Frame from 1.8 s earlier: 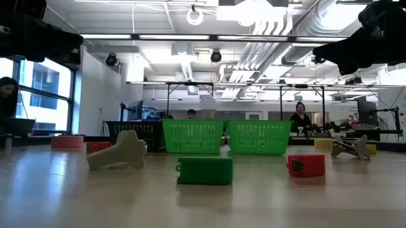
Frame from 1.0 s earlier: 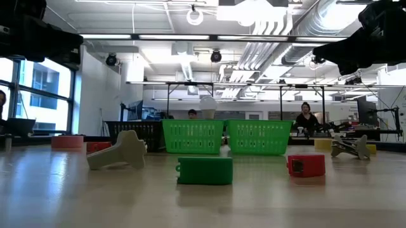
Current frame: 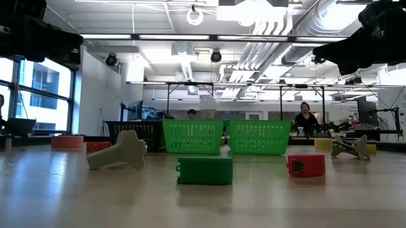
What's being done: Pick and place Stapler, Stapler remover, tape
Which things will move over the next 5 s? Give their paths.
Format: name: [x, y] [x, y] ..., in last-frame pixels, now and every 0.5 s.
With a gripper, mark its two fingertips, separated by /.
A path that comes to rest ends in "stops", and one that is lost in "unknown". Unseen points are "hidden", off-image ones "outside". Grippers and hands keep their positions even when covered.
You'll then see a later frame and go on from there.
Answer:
robot's left gripper: [79, 41]/[79, 41] [79, 41]/[79, 41] [79, 40]/[79, 40] [80, 41]/[80, 41] [84, 43]/[84, 43] [89, 40]/[89, 40] [88, 43]/[88, 43] [90, 44]/[90, 44] [92, 46]/[92, 46] stops
robot's right gripper: [314, 52]/[314, 52] [314, 52]/[314, 52] [314, 52]/[314, 52] [315, 50]/[314, 50] [312, 49]/[311, 52] [312, 30]/[314, 33] [304, 12]/[310, 9] [292, 30]/[298, 30] [301, 84]/[308, 84] [316, 115]/[322, 116] [318, 126]/[324, 126]

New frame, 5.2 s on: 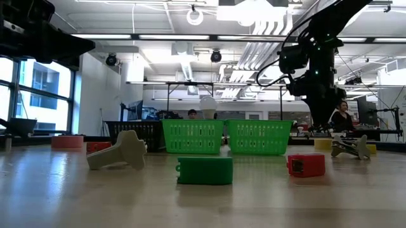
yellow tape roll: [324, 144] [324, 144] [325, 145] [312, 135] [290, 119] [255, 74] [220, 29] [189, 3] [189, 4] [190, 6] [187, 14]
robot's left gripper: [92, 46]/[92, 46] [92, 46]/[92, 46] [92, 47]/[92, 47] [95, 47]/[95, 47] [101, 49]/[101, 49] [100, 45]/[98, 42] [107, 25]/[97, 13] [140, 11]/[136, 7] [177, 7]/[177, 2] [185, 1]/outside [187, 18]/[187, 18]
robot's right gripper: [319, 126]/[324, 125] [322, 138]/[327, 137] [322, 147]/[326, 146] [314, 146]/[315, 145] [286, 122]/[286, 122] [247, 60]/[246, 60] [216, 3]/[215, 5] outside outside outside outside/[188, 2]

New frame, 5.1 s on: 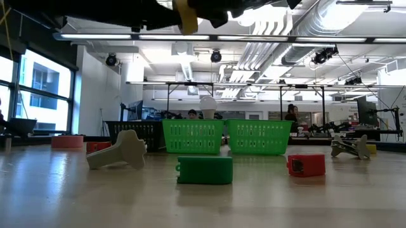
yellow tape roll: [186, 15] [165, 60] [147, 98] hidden hidden hidden hidden hidden hidden hidden hidden
robot's left gripper: [185, 24]/[186, 24] [154, 64]/[154, 66] [146, 104]/[146, 105] [149, 119]/[150, 120] [135, 106]/[136, 107] [96, 109]/[97, 104] [101, 121]/[100, 120] [88, 132]/[87, 133] [91, 136]/[90, 137] [88, 150]/[84, 156] [97, 149]/[94, 155]
robot's right gripper: [192, 1]/[187, 7] [206, 20]/[206, 21] [208, 24]/[208, 25] [210, 28]/[209, 28] [211, 30]/[210, 31] [214, 36]/[213, 36] [214, 29]/[211, 33] stops

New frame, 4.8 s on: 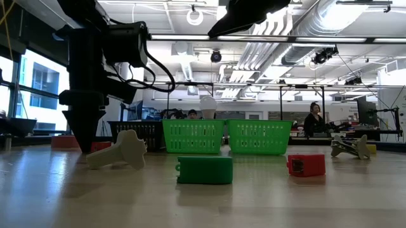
small red stapler: [99, 148] [99, 148] [100, 148] [87, 138] [122, 90] [162, 62] [188, 77] [192, 108] hidden hidden hidden
robot's left gripper: [92, 149]/[89, 155] [98, 150]/[96, 154] [98, 152]/[98, 152] [76, 143]/[76, 143] [118, 87]/[118, 87] [156, 67]/[156, 67] [187, 82]/[187, 82] [187, 119]/[187, 119] [191, 118]/[190, 115] [174, 81]/[172, 76] [139, 33]/[136, 28]
robot's right gripper: [216, 30]/[212, 34] [216, 30]/[212, 34] [216, 28]/[212, 33] [218, 30]/[213, 35] [217, 29]/[213, 35] [218, 43]/[222, 42] [248, 21]/[254, 19] [252, 22]/[258, 21] [253, 26]/[259, 24] [279, 41]/[283, 36] [324, 70]/[326, 70]

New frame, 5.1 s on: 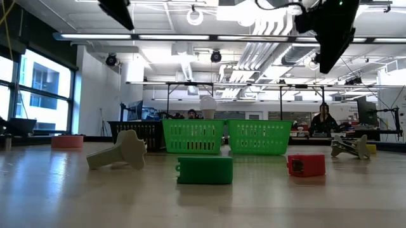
small yellow stapler: [367, 149] [367, 149] [367, 149] [367, 149] [367, 149] [359, 145] [317, 111] [249, 70] [217, 83] [208, 101] hidden
robot's left gripper: [132, 30]/[129, 25] [116, 18]/[113, 15] [120, 15]/[118, 13] [119, 16]/[117, 13] [119, 16]/[117, 13] [118, 16]/[117, 13] [117, 18]/[114, 15] [119, 22]/[117, 19] [119, 24]/[117, 23] [117, 25]/[115, 23] [112, 28]/[109, 25]
robot's right gripper: [324, 73]/[326, 73] [344, 116]/[347, 117] [360, 133]/[363, 133] [363, 142]/[367, 141] [366, 153]/[368, 151] [368, 153]/[368, 152] [327, 121]/[327, 121] [244, 56]/[244, 58] [212, 82]/[211, 83] [205, 97]/[203, 101] [201, 93]/[200, 98]

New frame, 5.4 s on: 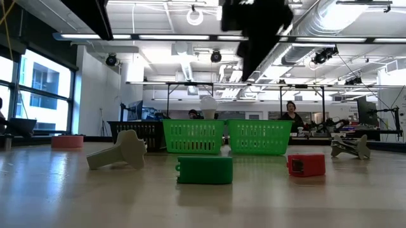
beige staple remover: [351, 148] [351, 148] [351, 148] [351, 148] [351, 148] [351, 148] [353, 147] [344, 142] [313, 129] [282, 116] [263, 108]
robot's left gripper: [112, 40]/[108, 39] [114, 44]/[110, 45] [116, 43]/[113, 43] [119, 42]/[116, 42] [117, 43]/[114, 43] [117, 43]/[114, 43] [116, 43]/[112, 43] [117, 43]/[113, 41] [117, 43]/[113, 41] [110, 43]/[105, 40] [103, 39]/[97, 37]
robot's right gripper: [250, 73]/[245, 80] [332, 70]/[320, 76] [385, 132]/[366, 131] [363, 136]/[347, 135] [368, 135]/[351, 135] [368, 138]/[352, 137] [370, 150]/[354, 146] [347, 147]/[345, 146] [314, 106]/[313, 105] [253, 84]/[252, 83] [247, 106]/[247, 105]

